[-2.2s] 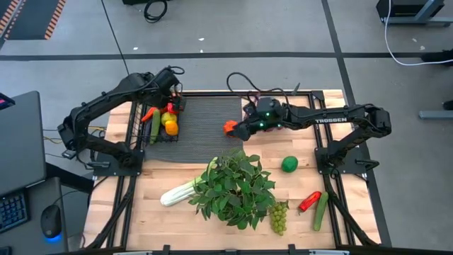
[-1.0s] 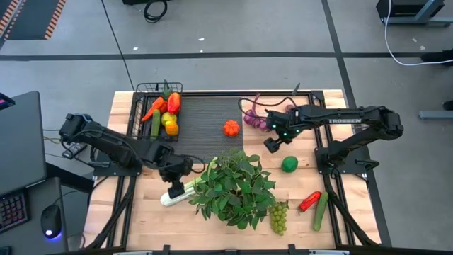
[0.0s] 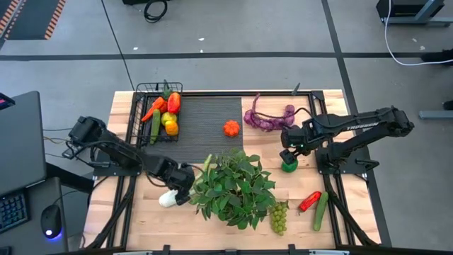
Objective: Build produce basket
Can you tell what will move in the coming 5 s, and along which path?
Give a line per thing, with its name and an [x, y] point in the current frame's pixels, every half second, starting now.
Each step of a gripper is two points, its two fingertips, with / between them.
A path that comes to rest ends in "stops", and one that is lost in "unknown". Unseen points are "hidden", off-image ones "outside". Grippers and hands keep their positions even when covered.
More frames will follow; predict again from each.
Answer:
celery bunch: [190, 186] [190, 185] [190, 184] [182, 159] [172, 128] [162, 97] [152, 88] [149, 100] [146, 106] stops
robot's left gripper: [182, 185]/[186, 197] [180, 189]/[186, 199] [186, 192]/[188, 194] [181, 176]/[183, 179] [179, 144]/[182, 146] [159, 105]/[164, 106] [146, 94]/[150, 94] [145, 108]/[153, 108] [142, 107]/[154, 106] [163, 93]/[173, 93] [184, 106]/[192, 108]
robot's right gripper: [287, 161]/[301, 152] [290, 169]/[303, 160] [289, 169]/[302, 159] [287, 169]/[300, 159] [287, 170]/[299, 159] [286, 169]/[298, 158] [284, 165]/[297, 156] [287, 167]/[300, 157] [287, 166]/[301, 157] [287, 163]/[301, 155] [288, 172]/[302, 167]

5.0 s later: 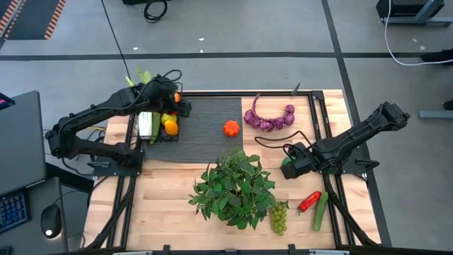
green avocado: [290, 164] [290, 160] [289, 154] [287, 150] [285, 148] stops
robot's left gripper: [184, 106]/[192, 108] [197, 113]/[204, 114] [204, 116]/[210, 116] [206, 112]/[212, 112] [205, 110]/[211, 110] [212, 94]/[216, 100] [210, 98]/[214, 106] [206, 99]/[209, 107] [198, 110]/[202, 118] [198, 117]/[202, 124] [195, 118]/[200, 124]
robot's right gripper: [288, 172]/[302, 167] [285, 167]/[300, 162] [286, 161]/[300, 156] [280, 158]/[293, 155] [264, 155]/[276, 150] [252, 143]/[262, 139] [241, 114]/[248, 116] [232, 113]/[239, 116] [260, 139]/[273, 138] [278, 149]/[294, 142] [278, 153]/[292, 145]

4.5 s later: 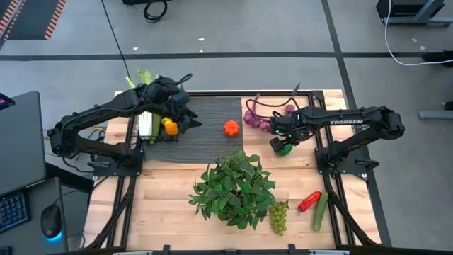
green avocado: [284, 148] [283, 148] [283, 148] [282, 147] [277, 147] [261, 136] [235, 106] [232, 94] [231, 95] [230, 93] [229, 91]
robot's left gripper: [198, 117]/[202, 124] [195, 118]/[200, 124] [195, 119]/[200, 125] [195, 118]/[200, 125] [196, 118]/[200, 124] [200, 111]/[204, 119] [210, 89]/[213, 104] [219, 85]/[222, 106] [226, 86]/[231, 106] [227, 84]/[233, 104] [226, 84]/[232, 100]
robot's right gripper: [278, 149]/[294, 142] [278, 153]/[292, 145] [277, 152]/[291, 145] [275, 147]/[289, 141] [273, 151]/[286, 147] [258, 137]/[269, 134] [236, 102]/[243, 106] [236, 89]/[239, 95] stops

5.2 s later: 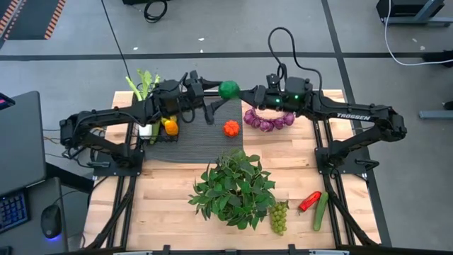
green avocado: [229, 90] [210, 86] [171, 98] [159, 120] [157, 129] stops
robot's left gripper: [224, 82]/[229, 97] [205, 81]/[211, 94] [165, 93]/[176, 102] [151, 103]/[164, 112] [151, 103]/[167, 112] [173, 102]/[186, 108] [188, 109]/[198, 115] [194, 112]/[202, 117] [196, 113]/[205, 117] [199, 125]/[211, 129] [203, 138]/[215, 143]
robot's right gripper: [235, 92]/[239, 96] [235, 98]/[239, 101] [235, 103]/[240, 105] [236, 105]/[241, 106] [238, 113]/[244, 113] [247, 121]/[257, 118] [268, 121]/[282, 117] [272, 148]/[285, 145] [289, 178]/[296, 168] [296, 201]/[299, 187] [311, 208]/[308, 191]

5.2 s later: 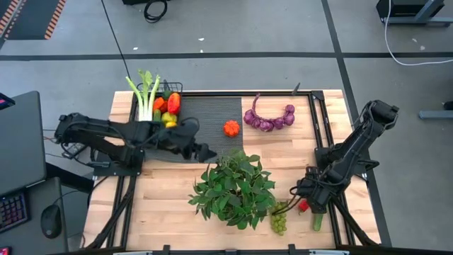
red chili pepper: [309, 201] [309, 201] [308, 200] [306, 199] [298, 192] [284, 178] [270, 163] [259, 147] [255, 131] [253, 119] [254, 114]
robot's left gripper: [205, 149]/[217, 154] [205, 168]/[216, 173] [206, 158]/[218, 161] [208, 153]/[220, 154] [214, 147]/[225, 151] [220, 133]/[228, 138] [212, 100]/[218, 106] [206, 89]/[210, 95] [204, 83]/[210, 88] [221, 90]/[226, 96] [245, 100]/[249, 107]
robot's right gripper: [309, 203]/[307, 186] [315, 206]/[309, 189] [317, 201]/[311, 186] [313, 196]/[312, 189] [310, 194]/[310, 192] [297, 184]/[298, 182] [278, 175]/[279, 174] [263, 159]/[264, 159] [254, 142]/[254, 141] [250, 129]/[251, 128] [249, 128]/[250, 128]

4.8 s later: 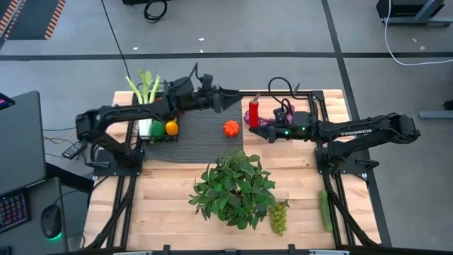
red chili pepper: [253, 114] [254, 113] [252, 113] [248, 114] [243, 111] [218, 104] [182, 100] [168, 106] [166, 109] stops
robot's left gripper: [240, 92]/[243, 97] [246, 102]/[252, 112] [249, 101]/[255, 111] [250, 105]/[255, 112] [249, 105]/[250, 106] [222, 96]/[224, 98] [184, 91]/[187, 92] [167, 97]/[171, 98] [153, 100]/[162, 102] [174, 101]/[185, 104] [191, 98]/[200, 101]
robot's right gripper: [249, 128]/[250, 128] [249, 127]/[249, 127] [247, 130]/[247, 129] [243, 131]/[243, 130] [243, 132]/[243, 130] [243, 141]/[244, 139] [243, 141]/[244, 139] [243, 143]/[245, 141] [243, 143]/[245, 141] [263, 166]/[267, 163] [280, 188]/[287, 187]

